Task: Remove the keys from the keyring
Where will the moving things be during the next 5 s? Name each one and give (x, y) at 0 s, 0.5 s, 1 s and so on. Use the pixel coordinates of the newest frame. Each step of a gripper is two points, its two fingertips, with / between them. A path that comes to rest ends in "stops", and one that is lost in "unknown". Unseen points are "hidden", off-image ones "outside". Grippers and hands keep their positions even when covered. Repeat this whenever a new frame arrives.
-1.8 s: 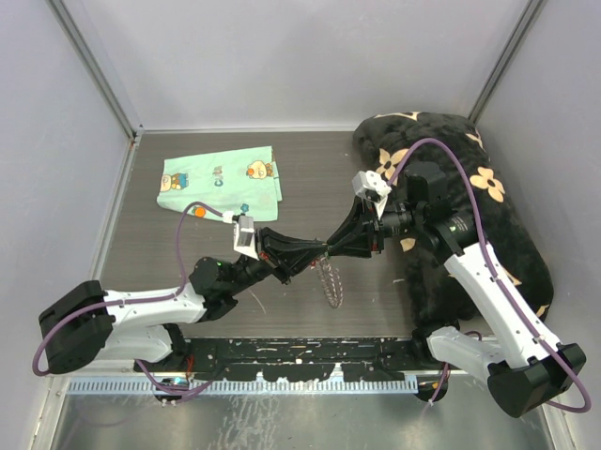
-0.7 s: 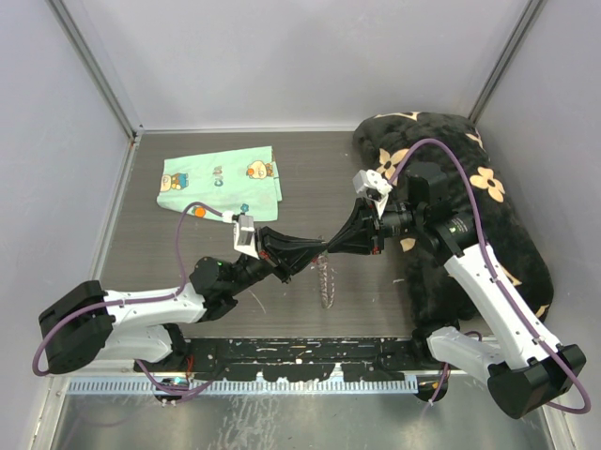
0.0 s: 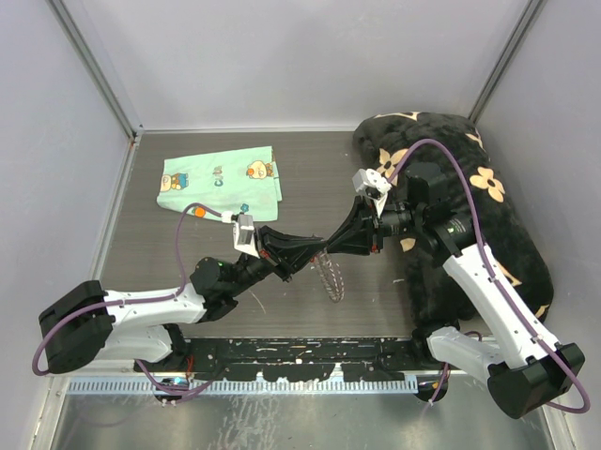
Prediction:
large metal keyring with small rings and keys: (329, 274) (330, 274) (328, 275) (329, 275) (341, 270) (341, 291) (338, 293) (334, 288) (340, 288) (344, 292) (343, 292)
key with green tag: hidden hidden hidden (326, 253) (342, 255) (336, 270) stops
robot's left gripper: (325, 240)/(325, 241) (326, 241)/(326, 242) (327, 241)/(327, 243) (312, 238)/(317, 253) (298, 244)/(307, 268) (326, 255)/(330, 274) (333, 259)/(337, 275) (335, 262)/(338, 273) stops
robot's right gripper: (327, 248)/(326, 243) (326, 247)/(326, 244) (327, 248)/(327, 248) (330, 249)/(330, 249) (346, 251)/(346, 251) (343, 267)/(343, 267) stops

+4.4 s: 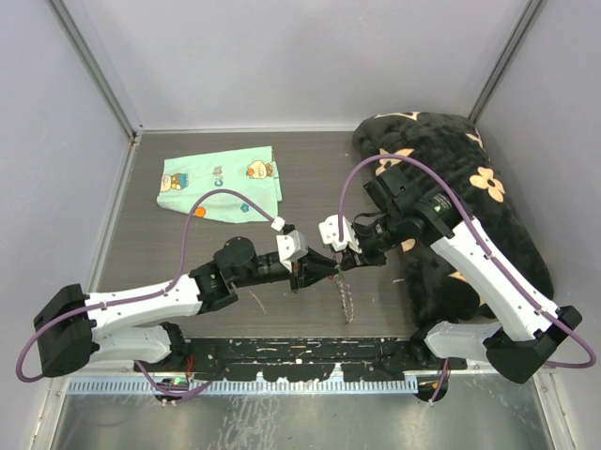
large metal keyring with small rings and keys: (344, 292) (343, 292) (343, 291) (343, 291) (340, 290) (337, 290) (336, 292) (339, 292) (337, 289) (334, 286) (335, 284)
robot's left gripper: (337, 264)/(338, 270) (338, 264)/(340, 269) (339, 266)/(339, 267) (337, 263)/(337, 265) (331, 263)/(332, 265) (331, 263)/(332, 264) (332, 264)/(332, 266) (333, 263)/(333, 264) (332, 255)/(332, 256) stops
robot's right gripper: (342, 268)/(342, 268) (342, 268)/(342, 268) (342, 268)/(342, 268) (345, 270)/(341, 256) (346, 278)/(339, 252) (341, 269)/(336, 256) (340, 266)/(337, 259) (339, 262)/(338, 260) (340, 259)/(340, 259) (339, 261)/(339, 259) (344, 264)/(342, 254)

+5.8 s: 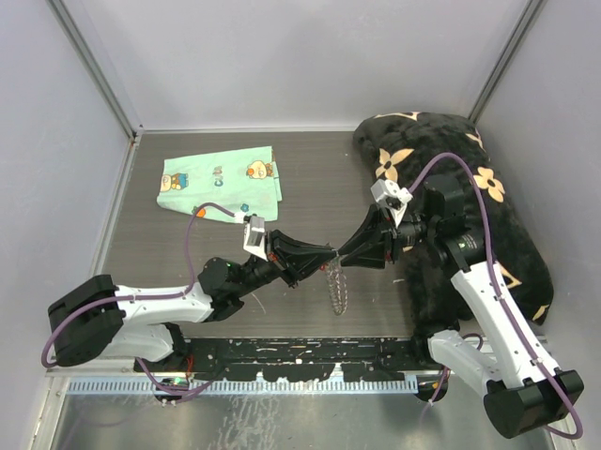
large metal keyring with small rings and keys: (336, 283) (339, 283) (341, 283) (339, 283) (339, 284) (340, 285) (338, 279) (339, 263) (340, 269) (341, 274) (342, 282)
key with green tag: (336, 261) (336, 260) (336, 260) (335, 261) (336, 262) (335, 262) (335, 258) (342, 250) (343, 252) (344, 255) (346, 259)
robot's left gripper: (335, 250)/(335, 251) (336, 249)/(336, 250) (338, 249)/(338, 250) (337, 248)/(338, 250) (337, 249)/(339, 254) (326, 247)/(327, 258) (304, 241)/(310, 268) (312, 246)/(319, 278) (331, 250)/(335, 271) (337, 247)/(341, 262) (339, 248)/(342, 259)
robot's right gripper: (341, 260)/(339, 251) (339, 257)/(338, 251) (339, 257)/(337, 251) (338, 254)/(338, 254) (339, 257)/(339, 257) (338, 258)/(338, 258) (339, 246)/(339, 246) (346, 247)/(346, 247) (349, 253)/(349, 253) stops

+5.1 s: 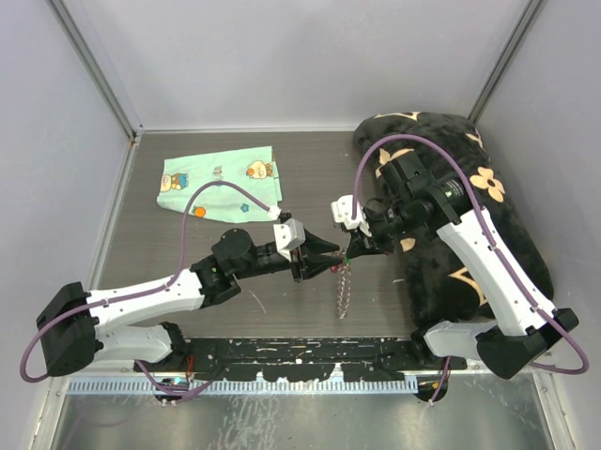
robot's left gripper: (339, 248)/(342, 259) (343, 250)/(345, 257) (344, 252)/(345, 256) (346, 256)/(346, 257) (346, 254)/(347, 257) (346, 255)/(347, 258) (347, 257)/(347, 259) (344, 256)/(345, 257) (339, 261)/(340, 262) stops
robot's right gripper: (348, 255)/(348, 255) (348, 255)/(348, 255) (347, 255)/(347, 255) (348, 256)/(348, 256) (348, 257)/(348, 257) (348, 257)/(348, 257) (348, 258)/(348, 258) (351, 263)/(348, 255) (356, 278)/(350, 246) (350, 264)/(345, 246) (346, 265)/(343, 255)

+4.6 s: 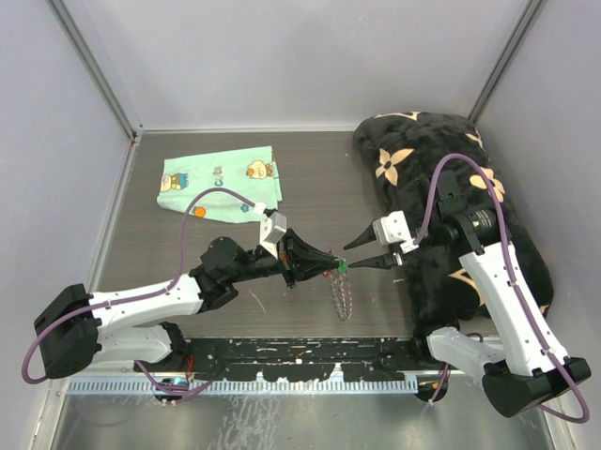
large metal keyring with small rings and keys: (340, 290) (340, 291) (339, 289) (337, 286) (339, 278) (341, 276) (336, 282) (318, 285) (308, 289) (300, 292) (308, 290)
key with green tag: (342, 266) (342, 266) (343, 264) (342, 262) (344, 257) (345, 259) (348, 261) (350, 240) (350, 211) (350, 185) (349, 182)
robot's left gripper: (338, 260)/(339, 262) (339, 261)/(339, 263) (339, 260)/(339, 261) (338, 254)/(338, 255) (341, 248)/(341, 249) (340, 243)/(340, 245) (329, 249)/(330, 250) (306, 254)/(307, 255) (294, 261)/(295, 262) (292, 263)/(292, 264) (295, 267)/(295, 268)
robot's right gripper: (348, 264)/(344, 249) (346, 265)/(344, 257) (347, 263)/(346, 260) (346, 257)/(346, 257) (345, 256)/(345, 255) (345, 256)/(345, 256) (352, 255)/(352, 255) (353, 232)/(353, 231) (357, 195)/(357, 195) (350, 169)/(360, 165) (335, 217)/(341, 193)

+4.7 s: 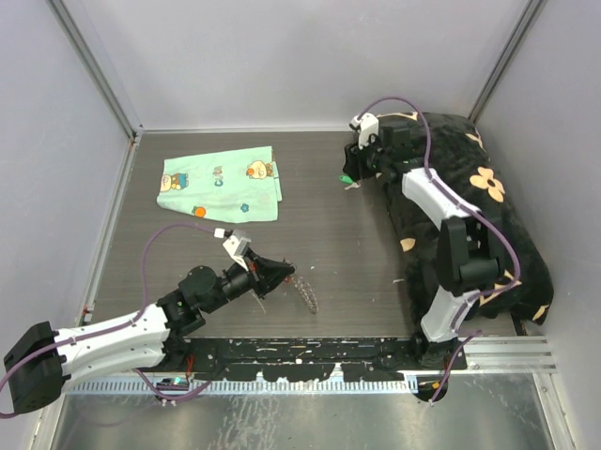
large metal keyring with small rings and keys: (302, 289) (312, 292) (323, 293) (333, 290) (332, 292) (331, 292) (343, 282) (370, 263) (374, 260) (371, 258) (365, 257)
robot's left gripper: (292, 265)/(293, 266) (302, 267)/(303, 268) (319, 264)/(319, 265) (326, 263)/(326, 264) (329, 262)/(329, 263) (330, 264)/(330, 265) (311, 243)/(321, 266) (278, 251)/(296, 272) (267, 258)/(286, 276) (268, 260)/(288, 278) (270, 255)/(292, 269)
robot's right gripper: (344, 171)/(356, 162) (337, 241)/(336, 215) (333, 268)/(329, 249) (333, 268)/(330, 257) (331, 268)/(330, 264) (331, 267)/(331, 267) (346, 256)/(346, 256) (375, 238)/(375, 238) (385, 236)/(385, 236) (372, 232)/(376, 228) (374, 231)/(393, 209)

